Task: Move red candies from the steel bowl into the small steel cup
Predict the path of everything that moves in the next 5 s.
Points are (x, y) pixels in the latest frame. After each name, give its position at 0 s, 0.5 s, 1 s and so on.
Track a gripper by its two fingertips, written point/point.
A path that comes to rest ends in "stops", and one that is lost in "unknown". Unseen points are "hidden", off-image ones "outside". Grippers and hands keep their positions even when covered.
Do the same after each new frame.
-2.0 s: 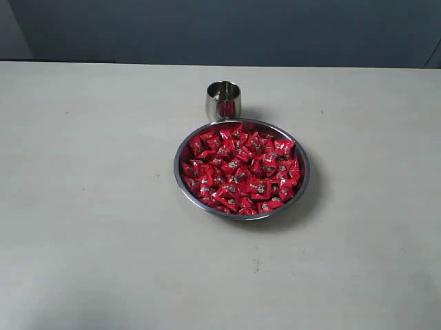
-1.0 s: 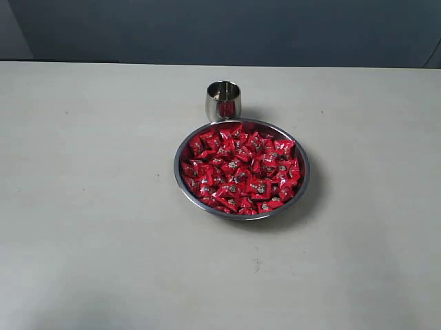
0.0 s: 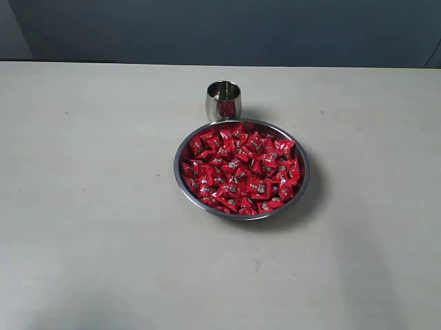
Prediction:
red wrapped candy: (254, 142) (254, 142) (254, 142) (254, 142) (254, 142) (254, 142) (253, 143) (248, 119) (232, 78) (224, 81) (223, 92)
robot's right gripper: outside (311, 100)/(319, 97) (258, 143)/(275, 131) (248, 148)/(260, 140) (254, 140)/(254, 140) (245, 145)/(263, 134) (252, 151)/(255, 149) (254, 119)/(254, 119) (236, 78)/(237, 77) (228, 81)/(228, 81) (220, 83)/(236, 76)

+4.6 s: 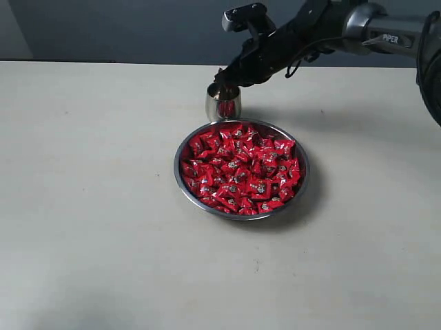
red wrapped candy: (224, 84) (223, 94) hidden hidden hidden hidden hidden hidden hidden hidden hidden
red wrapped candy: (224, 151) (224, 151) (224, 151) (224, 151) (222, 151) (216, 149) (216, 149) (216, 149) (215, 151) (215, 149) (216, 129)
robot's right gripper: (228, 82)/(229, 82) (218, 77)/(233, 70) (216, 110)/(230, 104) (214, 138)/(229, 126) (212, 155)/(226, 143) (218, 141)/(219, 140) (211, 124)/(212, 123) (215, 149)/(216, 148) (215, 155)/(220, 152) (224, 157)/(224, 157) (221, 132)/(221, 131)

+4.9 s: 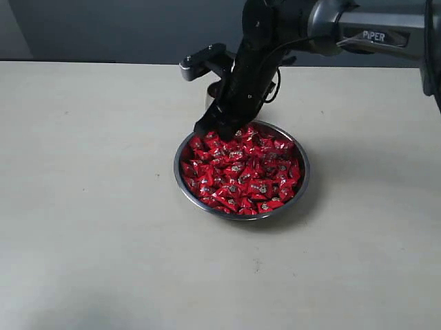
red wrapped candy: (214, 138) (221, 96) (223, 87) (223, 95) hidden hidden hidden hidden hidden hidden hidden
red wrapped candy: (210, 139) (210, 139) (210, 139) (210, 139) (213, 134) (215, 129) (217, 110) (222, 94) (224, 89) (222, 90) (221, 91)
robot's right gripper: (222, 137)/(222, 137) (213, 88)/(214, 88) (220, 79)/(221, 79) (215, 69)/(232, 65) (207, 149)/(223, 138) (222, 139)/(223, 138) (220, 107)/(220, 107) (224, 58)/(224, 58) (234, 78)/(234, 78) (227, 83)/(245, 76) (233, 116)/(250, 108)

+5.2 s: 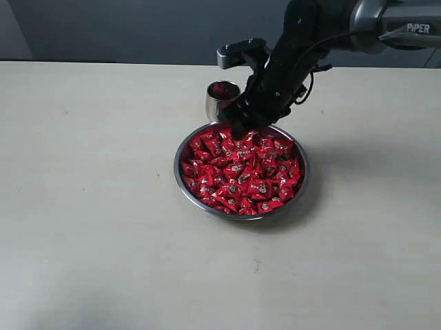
red wrapped candy: (238, 143) (234, 144) (228, 123) (223, 102) (218, 86) (219, 90) (221, 90) (221, 90) (221, 90) hidden hidden
red wrapped candy: (234, 168) (234, 168) (234, 168) (233, 168) (233, 168) (233, 168) (233, 168) (233, 168) (233, 168) (229, 164) (222, 159)
robot's right gripper: (234, 138)/(256, 128) (241, 154)/(247, 151) (244, 143)/(245, 143) (236, 96)/(236, 95) (222, 81)/(222, 81) (214, 87)/(232, 81) (212, 70)/(236, 61) (215, 100)/(238, 90) (217, 161)/(237, 145) (219, 170)/(238, 155) (227, 154)/(228, 153)

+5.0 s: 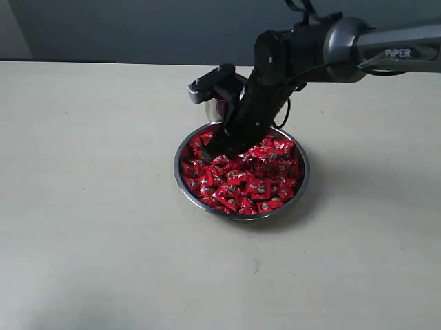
red wrapped candy: (222, 159) (220, 123) (219, 97) hidden hidden hidden hidden hidden hidden (221, 90) (221, 90)
red wrapped candy: (220, 162) (220, 162) (220, 162) (220, 162) (220, 162) (220, 162) hidden (214, 152) (213, 123) (229, 75) (224, 94)
robot's right gripper: (227, 154)/(228, 153) (221, 75)/(222, 74) (222, 84)/(224, 84) (209, 81)/(235, 74) (208, 120)/(234, 108) (209, 154)/(222, 145) (215, 160)/(220, 156) (218, 148)/(218, 148) (210, 113)/(210, 113) (226, 63)/(226, 62) (212, 87)/(234, 80)

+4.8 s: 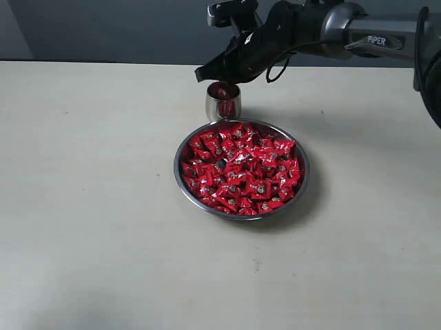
red wrapped candy: (251, 134) (251, 134) (251, 134) (251, 134) (250, 135) (248, 136) (246, 124) (238, 107) (225, 86) (233, 92) (233, 92)
robot's right gripper: (220, 78)/(225, 77) (218, 81)/(232, 77) (240, 128)/(247, 125) (240, 131)/(248, 128) (234, 130)/(255, 122) (237, 144)/(256, 136) (247, 132)/(248, 132) (229, 82)/(230, 82) (224, 82)/(225, 82) (215, 81)/(238, 76) (227, 85)/(252, 79)

